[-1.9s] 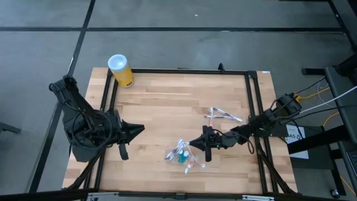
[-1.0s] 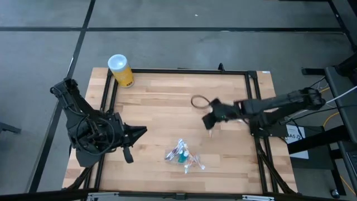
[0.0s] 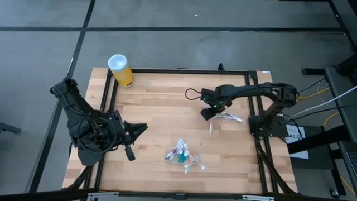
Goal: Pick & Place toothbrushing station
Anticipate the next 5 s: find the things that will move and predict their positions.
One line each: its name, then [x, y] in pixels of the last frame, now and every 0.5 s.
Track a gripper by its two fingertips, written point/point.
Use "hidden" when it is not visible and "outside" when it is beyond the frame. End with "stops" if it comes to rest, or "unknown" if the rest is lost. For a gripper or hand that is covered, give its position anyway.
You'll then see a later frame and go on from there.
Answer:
orange wrapped toothbrush: [211, 122] [213, 119] [205, 127] [195, 144] [192, 152] stops
purple wrapped toothbrush: [218, 117] [218, 117] [218, 117] [218, 117] [218, 117] [218, 117] [218, 117] [218, 117] [218, 117] [218, 117] [210, 119]
robot's left gripper: [147, 124]/[148, 126] [146, 126]/[146, 127] [145, 124]/[145, 125] [144, 121]/[144, 122] [145, 123]/[145, 125] [145, 124]/[145, 125] [145, 122]/[145, 124] [148, 118]/[148, 120] [151, 117]/[151, 118] stops
robot's right gripper: [211, 116]/[215, 114] [206, 113]/[207, 113] [200, 113]/[200, 113] [195, 138]/[195, 138] [193, 147]/[193, 147] [192, 151]/[194, 146] [200, 121]/[202, 117] [226, 118]/[227, 114] [228, 121]/[230, 118] [225, 120]/[226, 118] [218, 123]/[218, 123]

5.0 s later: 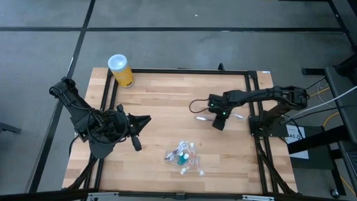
purple wrapped toothbrush: [210, 119] [190, 118] [188, 132] [187, 140] [187, 140] [187, 135] [188, 121] [189, 107] [188, 107] [185, 110] [181, 115]
robot's left gripper: [150, 116]/[151, 118] [150, 112]/[151, 114] [165, 116]/[167, 123] [164, 119]/[164, 126] [175, 121]/[174, 126] [178, 129]/[176, 134] [172, 127]/[172, 128] [178, 118]/[178, 119] [182, 121]/[182, 121] [179, 131]/[179, 131] [178, 134]/[178, 134]
robot's right gripper: [218, 123]/[218, 123] [197, 115]/[198, 115] [200, 115]/[200, 115] [202, 120]/[202, 117] [220, 119]/[220, 116] [224, 124]/[225, 122] [225, 123]/[225, 121] [223, 112]/[224, 110] [203, 116]/[204, 114] [191, 111]/[191, 108] [181, 111]/[181, 108]

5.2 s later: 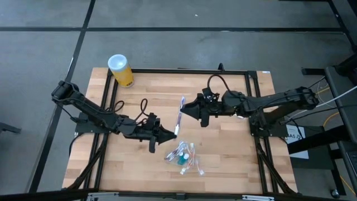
purple wrapped toothbrush: [180, 117] [183, 121] [183, 125] [178, 149] [166, 144] [170, 148] [174, 151] stops
robot's left gripper: [177, 136]/[177, 136] [179, 139]/[179, 140] [175, 122]/[177, 126] [150, 94]/[152, 98] [142, 102]/[142, 107] [145, 114]/[145, 119] [150, 129]/[150, 135] [155, 141]/[155, 148] [162, 153]/[163, 158] [174, 150]/[175, 156] [177, 154]/[177, 155]
robot's right gripper: [180, 110]/[180, 107] [179, 111]/[179, 111] [182, 121]/[182, 120] [171, 140]/[171, 139] [162, 132]/[162, 131] [165, 141]/[165, 140] [167, 150]/[168, 144] [163, 153]/[164, 146] [159, 141]/[160, 134] [171, 134]/[173, 126] [173, 135]/[175, 127]

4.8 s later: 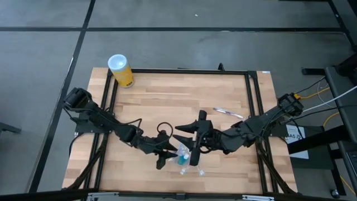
purple wrapped toothbrush: [229, 113] [229, 113] [229, 113] [229, 113] [229, 113] [229, 113] [229, 113] [226, 113] [215, 114] [204, 114] [194, 111]
robot's left gripper: [177, 151]/[178, 156] [171, 156]/[171, 156] [173, 147]/[173, 148] [182, 113]/[183, 117] [190, 104]/[190, 107] [178, 93]/[178, 97] [170, 96]/[171, 100] [167, 105]/[168, 109] [159, 108]/[160, 112] [144, 111]/[146, 115] [142, 111]/[145, 116]
robot's right gripper: [173, 135]/[175, 127] [173, 136]/[176, 129] [176, 140]/[178, 132] [214, 129]/[216, 120] [227, 122]/[230, 116] [230, 113]/[233, 109] [233, 113]/[235, 110] [237, 117]/[239, 113] [233, 119]/[236, 114] [216, 123]/[216, 123] [190, 111]/[190, 111]

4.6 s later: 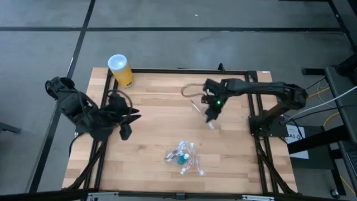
purple wrapped toothbrush: [202, 114] [192, 110] [183, 106] [179, 105] [173, 103] [151, 100] [149, 132] [157, 142] [157, 122] [161, 116] [166, 112]
robot's left gripper: [140, 111]/[142, 115] [142, 108]/[147, 112] [159, 107]/[164, 113] [178, 104]/[183, 110] [183, 107]/[184, 108] [154, 95]/[154, 95] [155, 146]/[154, 146] [163, 149]/[162, 148] [163, 124]/[163, 124] [166, 113]/[165, 112] [174, 110]/[173, 109]
robot's right gripper: [207, 122]/[207, 121] [188, 112]/[188, 112] [179, 119]/[179, 119] [178, 117]/[178, 117] [177, 116]/[177, 116] [178, 101]/[176, 100] [180, 98]/[178, 97] [181, 101]/[178, 99] [177, 119]/[175, 115] [175, 113]/[174, 109] [171, 119]/[169, 113]

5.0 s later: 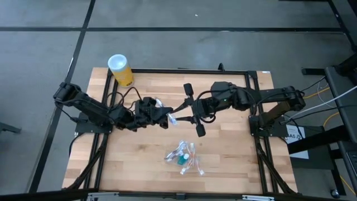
purple wrapped toothbrush: [166, 112] [168, 111] [169, 109] [171, 116] [174, 136] [170, 147] [166, 150] [166, 151] [166, 152] [166, 150] [167, 148]
robot's left gripper: [174, 110]/[173, 109] [176, 109]/[175, 109] [177, 106]/[175, 105] [179, 93]/[175, 91] [164, 80]/[159, 81] [145, 81]/[141, 83] [143, 93]/[139, 96] [134, 101]/[128, 105] [132, 112]/[126, 116] [133, 115]/[127, 121] [139, 121]/[137, 126]
robot's right gripper: [171, 119]/[169, 113] [171, 120]/[169, 112] [169, 115]/[169, 114] [171, 113]/[171, 112] [176, 132]/[176, 131] [170, 151]/[170, 150] [161, 151]/[161, 150] [163, 150]/[163, 150] [166, 154]/[165, 149] [160, 148]/[159, 142] [169, 125]/[169, 118]

